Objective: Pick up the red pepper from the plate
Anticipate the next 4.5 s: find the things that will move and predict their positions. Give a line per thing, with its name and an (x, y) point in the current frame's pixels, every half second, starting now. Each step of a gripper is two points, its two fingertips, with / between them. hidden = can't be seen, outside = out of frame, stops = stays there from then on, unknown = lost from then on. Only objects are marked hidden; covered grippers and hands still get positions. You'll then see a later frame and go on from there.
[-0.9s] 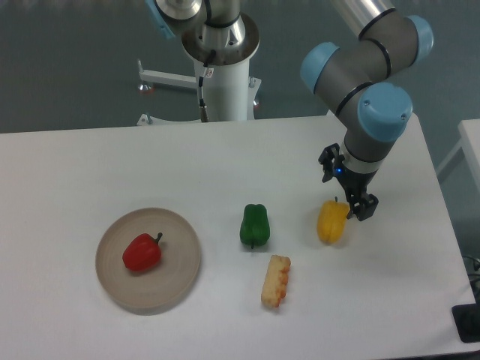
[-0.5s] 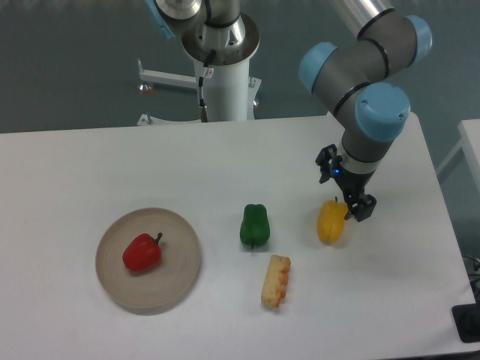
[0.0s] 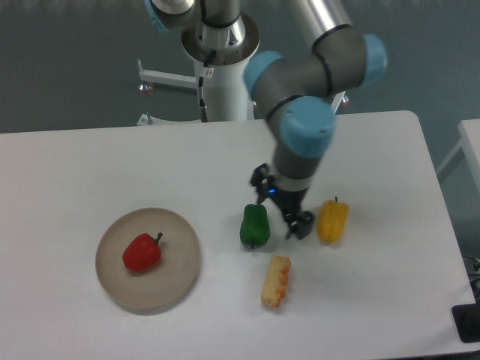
red pepper: (142, 253) (142, 253) (142, 253) (141, 254) (143, 259) (166, 246) (246, 216) (310, 189) (323, 191) (330, 192)
gripper: (290, 232)/(262, 201) (207, 250)/(179, 220) (156, 261)/(135, 230) (159, 272)/(138, 243) (149, 264)/(143, 258) (180, 253)/(173, 247) (254, 218)/(246, 212) (325, 190)/(318, 183) (339, 195)/(332, 188) (336, 198)/(330, 191)

